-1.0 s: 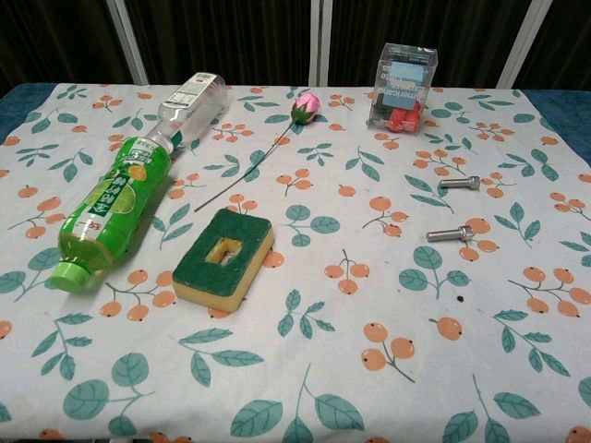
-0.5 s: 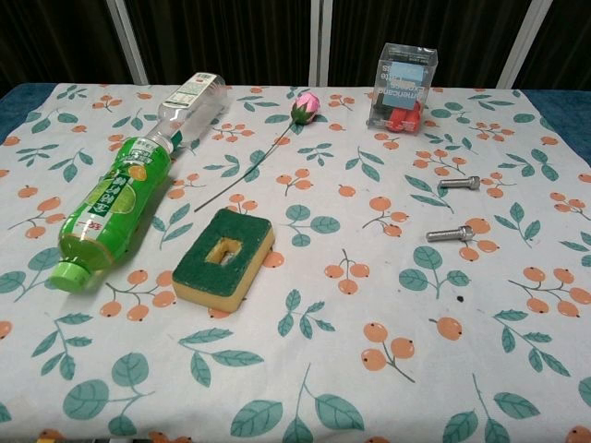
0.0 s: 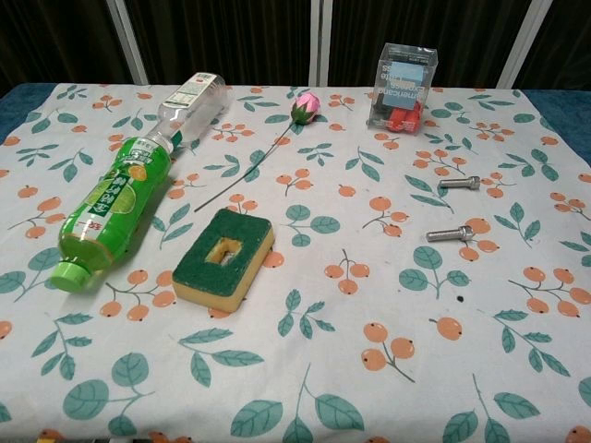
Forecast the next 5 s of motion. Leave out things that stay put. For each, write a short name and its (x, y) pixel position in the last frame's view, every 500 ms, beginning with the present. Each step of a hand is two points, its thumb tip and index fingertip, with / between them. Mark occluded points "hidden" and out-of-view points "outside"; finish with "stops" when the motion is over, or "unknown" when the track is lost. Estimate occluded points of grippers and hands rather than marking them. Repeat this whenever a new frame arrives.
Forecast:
silver bolt: (452, 234) (452, 234) (452, 234) (452, 236) (449, 228) (438, 225) (427, 223) (430, 227) stops
five-fingered robot hand: outside (471, 221)/(435, 193) (442, 236)/(420, 218) (440, 246)/(426, 235) (442, 238)/(431, 232) (437, 224)/(428, 217) (432, 215)/(419, 206) (443, 195)/(423, 182) (463, 171)/(443, 155) (469, 179)/(453, 162) (457, 186)/(444, 174)

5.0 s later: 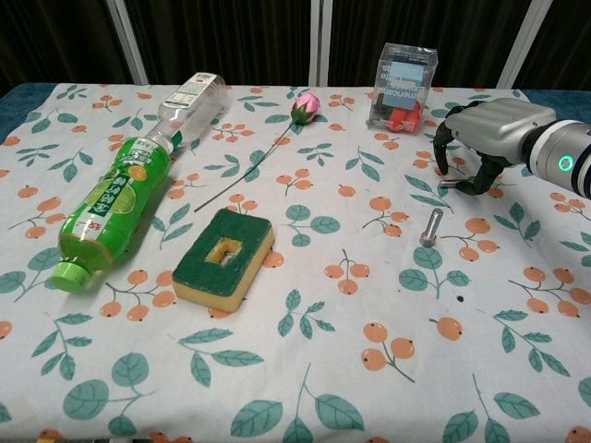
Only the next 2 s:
silver bolt: (461, 183) (461, 183) (463, 182) (447, 181) (432, 183)
five-fingered robot hand: (457, 186)/(444, 174) (445, 189)/(439, 181) (450, 186)/(443, 178) (442, 176)/(437, 168) (438, 172)/(430, 164)

